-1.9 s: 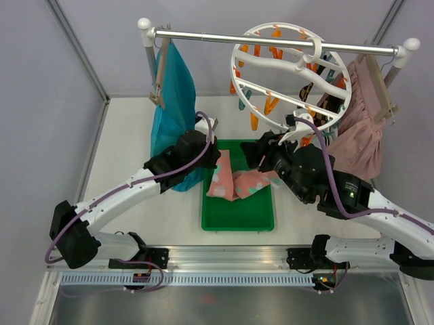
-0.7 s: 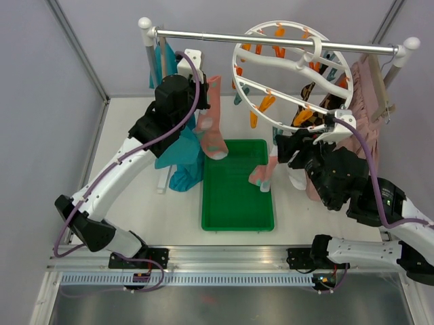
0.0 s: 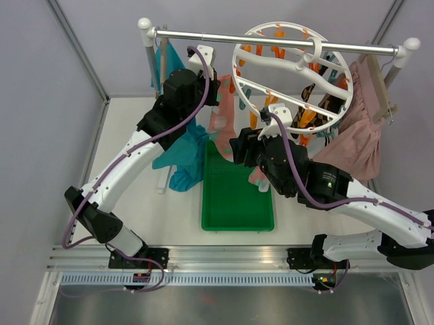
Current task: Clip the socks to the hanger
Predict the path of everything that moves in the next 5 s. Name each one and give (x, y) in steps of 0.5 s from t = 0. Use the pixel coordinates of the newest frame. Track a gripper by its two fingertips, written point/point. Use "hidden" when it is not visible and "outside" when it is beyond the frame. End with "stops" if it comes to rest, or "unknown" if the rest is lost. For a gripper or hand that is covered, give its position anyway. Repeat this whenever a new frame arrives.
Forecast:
robot's right gripper: (232, 139)/(249, 136) (242, 135)/(261, 134) (263, 133)/(265, 133) (292, 137)/(300, 138) (317, 134)/(327, 137) (283, 136)/(302, 138) (236, 126)/(260, 124) (242, 126)/(264, 126) (250, 131)/(263, 131) (261, 128)/(261, 128) (280, 132)/(285, 133)

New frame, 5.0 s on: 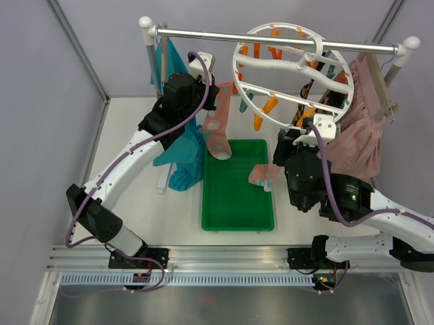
pink sock with mint dots: (217, 123) (217, 123) (218, 124) (219, 124) (223, 126) (226, 128) (229, 129) (233, 133) (240, 144) (242, 148) (242, 147)
pink sock with mint dots: (270, 171) (271, 171) (275, 171) (282, 169) (286, 167) (287, 164) (290, 161) (293, 158) (293, 159) (295, 160) (295, 162)
round white clip hanger: (293, 78) (292, 78) (293, 79) (294, 80) (292, 77) (291, 70) (290, 65) (289, 62) (287, 79) (289, 85) (290, 84)
robot's left gripper: (218, 89)/(218, 89) (218, 89)/(218, 89) (218, 90)/(218, 90) (221, 91)/(221, 91) (224, 92)/(224, 92) (227, 94)/(227, 94) (230, 96)/(230, 96) (237, 100)/(237, 100) (249, 111)/(249, 111) (253, 116)/(253, 116) (252, 115)/(252, 115)
robot's right gripper: (281, 132)/(284, 132) (264, 134)/(275, 135) (295, 134)/(302, 136) (323, 133)/(331, 136) (329, 130)/(337, 133) (331, 122)/(339, 125) (342, 112)/(350, 116) (345, 100)/(356, 106) (332, 101)/(354, 110) (319, 107)/(342, 110) (315, 117)/(335, 115)

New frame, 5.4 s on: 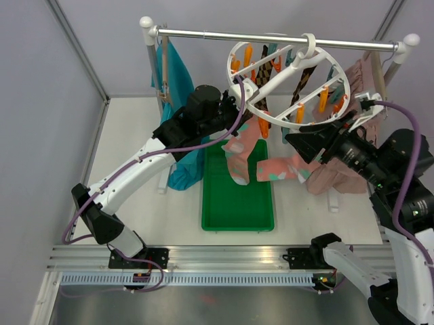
robot's right gripper: (288, 134)/(301, 127) (285, 142)/(298, 135) (285, 153)/(297, 144) (284, 147)/(296, 137) (283, 141)/(293, 131) (281, 135)/(291, 125) (274, 133)/(284, 123) (274, 130)/(284, 120) (274, 128)/(282, 118) (276, 125)/(280, 121) (276, 124)/(279, 121)

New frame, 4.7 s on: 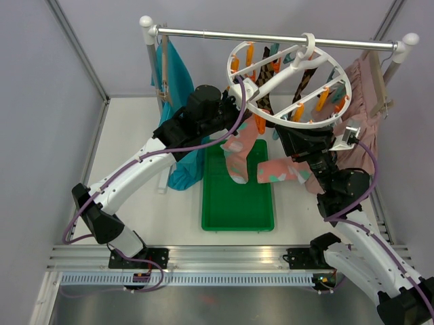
pink sock with mint dots: (240, 146) (239, 150) (247, 158) (247, 153) (249, 159) stops
pink sock with mint dots: (293, 165) (292, 164) (288, 161) stops
round white clip hanger: (290, 83) (291, 77) (297, 67) (296, 65) (292, 66) stops
robot's left gripper: (251, 114)/(251, 114) (246, 125)/(246, 125) (250, 125)/(250, 125) (253, 126)/(253, 126) stops
robot's right gripper: (278, 124)/(281, 120) (275, 119)/(279, 117) (269, 106)/(273, 106) (265, 107)/(270, 107) (261, 107)/(266, 106) stops

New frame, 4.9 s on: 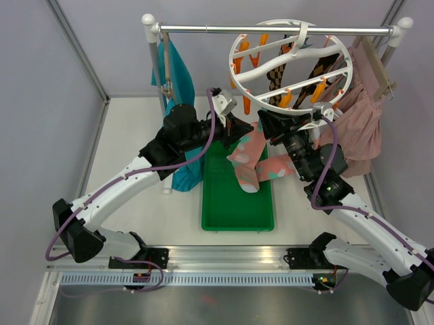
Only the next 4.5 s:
pink sock with mint dots: (248, 156) (248, 159) (249, 159) (248, 157) (247, 154) (246, 151) (252, 153) (260, 156) (264, 156) (265, 155)
robot's left gripper: (253, 127)/(253, 127) (254, 130)/(254, 130) (254, 129)/(254, 129) (252, 125)/(252, 125) (253, 124)/(253, 124) (253, 121)/(253, 121) (251, 120)/(255, 125) (227, 121)/(238, 133) (181, 127)/(200, 143) (158, 132)/(180, 144)
robot's right gripper: (261, 110)/(266, 109) (261, 110)/(266, 109) (261, 110)/(266, 109) (261, 111)/(265, 109) (261, 112)/(266, 111) (261, 113)/(266, 112) (253, 117)/(273, 113) (261, 122)/(283, 119) (263, 125)/(286, 122) (280, 113)/(304, 111)

